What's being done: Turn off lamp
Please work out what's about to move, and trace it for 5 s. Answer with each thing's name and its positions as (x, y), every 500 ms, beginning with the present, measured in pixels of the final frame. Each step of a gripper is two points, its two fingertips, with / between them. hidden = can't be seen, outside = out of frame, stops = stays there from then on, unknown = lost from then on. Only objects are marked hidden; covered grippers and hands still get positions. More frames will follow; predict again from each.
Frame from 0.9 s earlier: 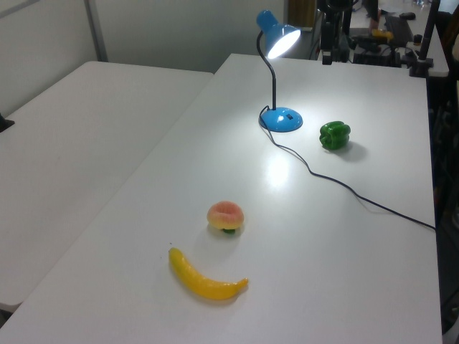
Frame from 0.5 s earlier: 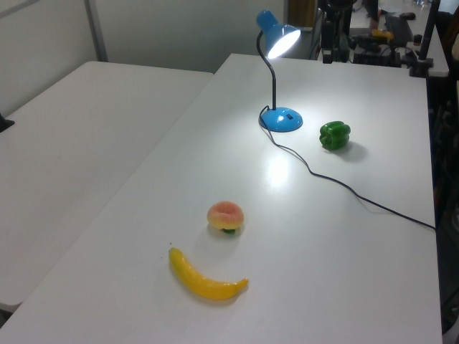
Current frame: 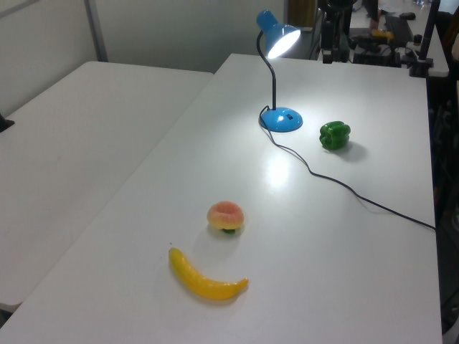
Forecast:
gripper: (333, 48)/(327, 63) (333, 52)/(327, 64) (330, 61)/(330, 61) (327, 63)/(327, 63) (318, 84)/(318, 84) (311, 104)/(311, 104) (301, 113)/(301, 113) (295, 115)/(295, 115) (292, 115)/(291, 115) stops

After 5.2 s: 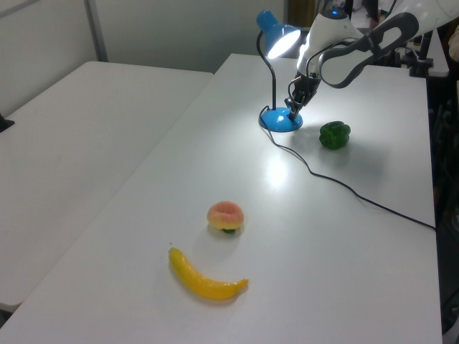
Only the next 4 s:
gripper: (291, 117)/(291, 117) (291, 118)/(291, 118) (291, 118)/(291, 118) (299, 120)/(299, 120) (303, 112)/(303, 112) (306, 95)/(306, 95) (318, 77)/(318, 77) (326, 62)/(323, 73) (332, 49)/(327, 65)

